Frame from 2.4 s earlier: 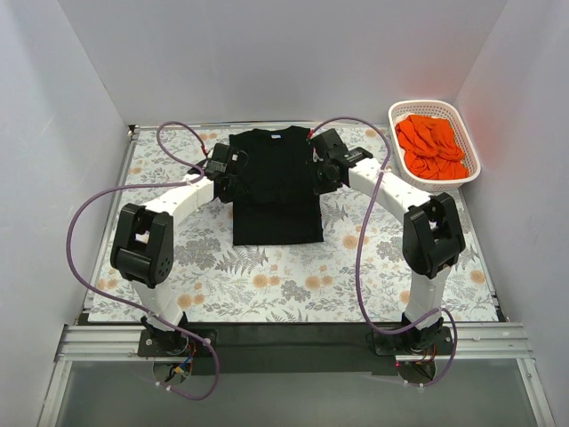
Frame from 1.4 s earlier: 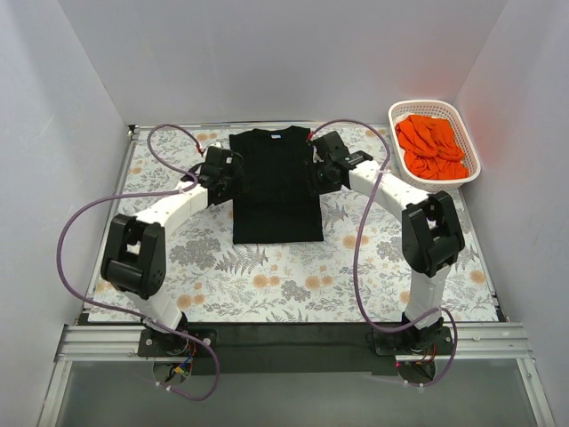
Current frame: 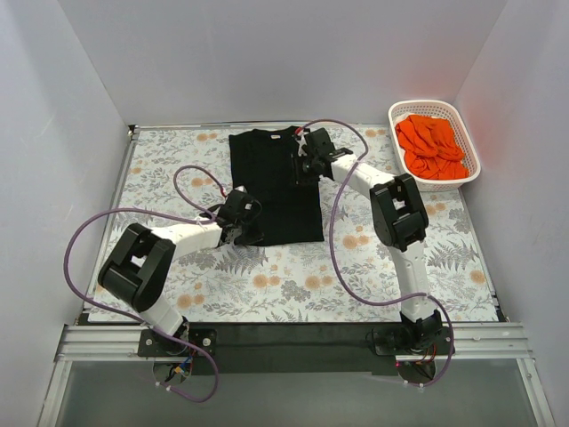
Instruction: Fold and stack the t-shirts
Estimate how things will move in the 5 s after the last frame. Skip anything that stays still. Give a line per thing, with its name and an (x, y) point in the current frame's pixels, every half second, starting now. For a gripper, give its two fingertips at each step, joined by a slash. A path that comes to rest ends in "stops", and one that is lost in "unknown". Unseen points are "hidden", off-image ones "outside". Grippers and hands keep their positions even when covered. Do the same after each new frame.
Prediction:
black t-shirt: (276, 186) (271, 208) (269, 216) stops
robot's left gripper: (260, 241)/(265, 239) (256, 271)/(262, 268) (252, 266)/(259, 263) (250, 273)/(258, 270) (252, 274)/(259, 271) (252, 274)/(259, 271) (251, 259)/(259, 256) (252, 241)/(260, 239) (244, 215)/(252, 213) (232, 202)/(240, 199) (229, 216)/(234, 213)
robot's right gripper: (287, 187)/(295, 186) (287, 201)/(297, 198) (273, 233)/(279, 231) (270, 240)/(274, 239) (271, 230)/(275, 229) (271, 204)/(276, 201) (284, 184)/(294, 180) (295, 237)/(304, 234) (300, 246)/(308, 243) (301, 219)/(310, 217) (303, 209)/(307, 209)

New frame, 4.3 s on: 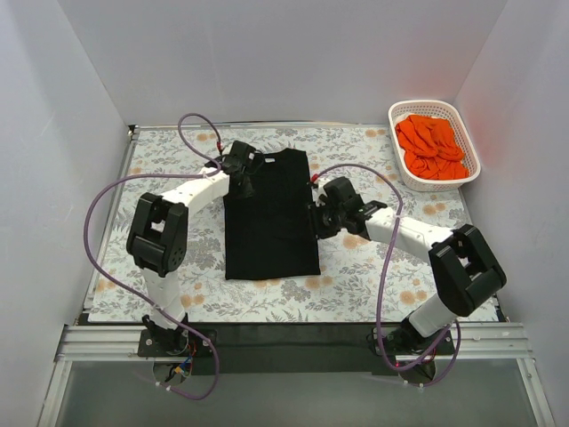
black t-shirt: (269, 216) (269, 216) (269, 216) (269, 216) (269, 216) (269, 216) (269, 216) (269, 216) (269, 216) (269, 216) (274, 229)
robot's left gripper: (238, 198)/(247, 196) (231, 211)/(236, 209) (225, 215)/(233, 211) (229, 258)/(235, 254) (232, 271)/(235, 268) (222, 271)/(232, 261) (214, 283)/(243, 267) (219, 283)/(240, 273) (220, 283)/(239, 276) (231, 280)/(238, 277) (232, 283)/(238, 281)
robot's right gripper: (302, 236)/(311, 234) (300, 201)/(305, 201) (311, 208)/(315, 208) (298, 259)/(301, 258) (310, 267)/(312, 267) (314, 256)/(321, 256) (315, 263)/(329, 262) (314, 269)/(326, 268) (311, 272)/(322, 270) (314, 273)/(315, 273) (317, 277)/(319, 277)

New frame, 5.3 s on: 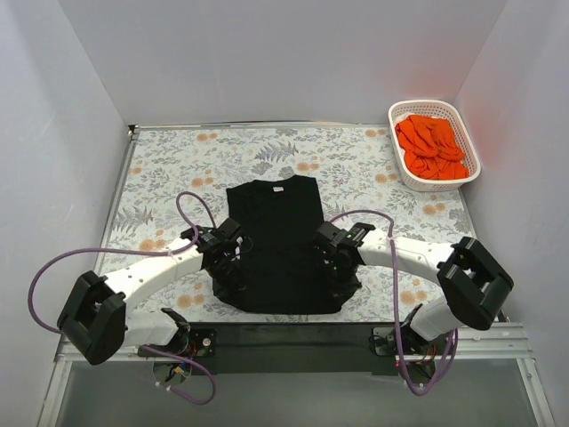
black t-shirt: (280, 249) (281, 227) (281, 220) (281, 214) (281, 213) (280, 212) (279, 210) (277, 210) (276, 210) (277, 213) (280, 216)
robot's left gripper: (239, 308)/(245, 306) (240, 265)/(245, 263) (237, 233)/(242, 230) (235, 219)/(239, 215) (232, 211)/(236, 208) (233, 211)/(237, 208) (231, 208)/(235, 205) (230, 212)/(234, 208) (214, 203)/(235, 192) (225, 216)/(244, 210) (224, 223)/(244, 216)
robot's right gripper: (337, 306)/(338, 306) (335, 242)/(336, 242) (328, 203)/(330, 202) (321, 184)/(322, 184) (313, 179)/(314, 178) (309, 178)/(311, 177) (308, 175)/(309, 175) (307, 181)/(313, 178) (311, 176)/(323, 172) (308, 202)/(319, 199) (318, 230)/(328, 229)

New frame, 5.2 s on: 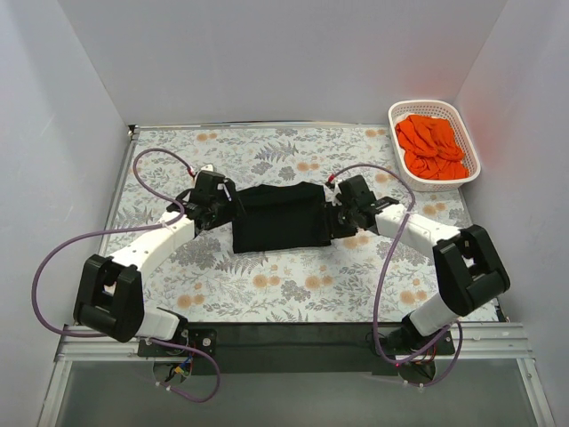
robot's left gripper: (223, 219)/(243, 211) (222, 208)/(240, 197) (227, 205)/(242, 195) (233, 202)/(239, 198) (236, 195)/(239, 193) (240, 189)/(243, 187) (243, 190)/(246, 189) (234, 196)/(251, 188) (259, 211)/(268, 209) (256, 235)/(265, 233) (256, 206)/(270, 202)
robot's right gripper: (320, 238)/(331, 236) (319, 185)/(331, 184) (312, 192)/(323, 194) (312, 190)/(317, 191) (319, 189)/(320, 189) (325, 190)/(327, 191) (328, 192)/(329, 193) (327, 195)/(337, 197) (295, 198)/(302, 196) (299, 188)/(307, 186) (313, 168)/(321, 168)

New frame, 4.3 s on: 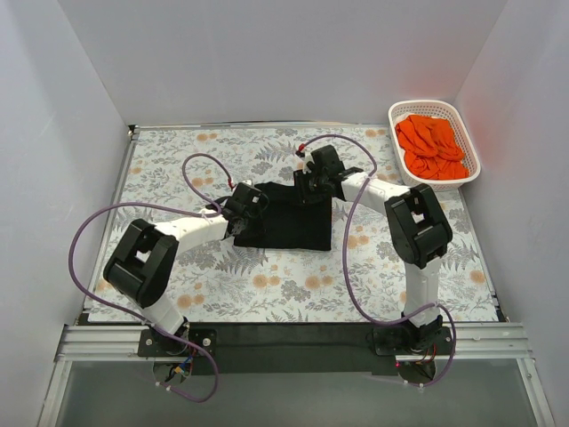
robot's left gripper: (256, 234)/(265, 232) (255, 233)/(267, 230) (252, 189)/(261, 185) (250, 195)/(256, 191) (247, 196)/(257, 190) (247, 216)/(255, 210) (239, 215)/(249, 209) (255, 242)/(258, 240) (245, 250)/(247, 248) (241, 245)/(244, 242) (250, 192)/(253, 189)
robot's right gripper: (292, 202)/(300, 200) (318, 168)/(326, 168) (300, 167)/(307, 168) (306, 186)/(312, 188) (315, 183)/(320, 186) (308, 210)/(313, 213) (311, 209)/(315, 211) (284, 236)/(287, 237) (311, 237)/(314, 238) (319, 231)/(322, 232) (313, 173)/(316, 174)

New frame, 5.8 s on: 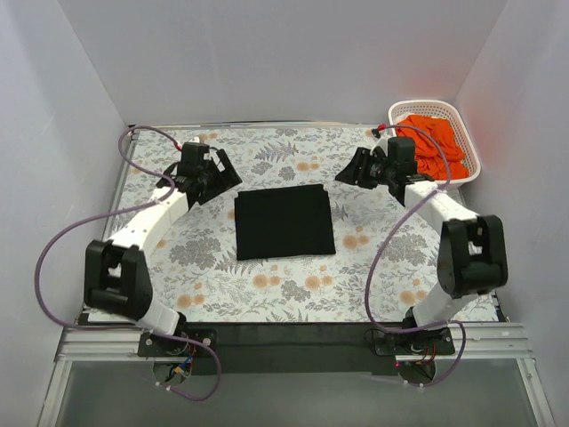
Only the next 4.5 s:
black t-shirt: (285, 222) (285, 222) (281, 219) (260, 205) (239, 190) (222, 179) (222, 179) (212, 178) (189, 173) (172, 165)
robot's left gripper: (218, 194)/(241, 181) (222, 246)/(244, 237) (238, 242)/(247, 238) (230, 222)/(234, 221) (164, 201)/(183, 189) (188, 213)/(200, 188) (213, 213)/(219, 194) (212, 203)/(213, 199) (170, 197)/(170, 194) (158, 186)/(158, 183)
robot's right gripper: (336, 177)/(346, 179) (366, 209)/(389, 209) (366, 227)/(389, 226) (365, 231)/(388, 229) (367, 219)/(390, 218) (367, 217)/(390, 215) (367, 217)/(391, 214) (367, 217)/(391, 214) (368, 216)/(391, 213) (370, 210)/(394, 207)

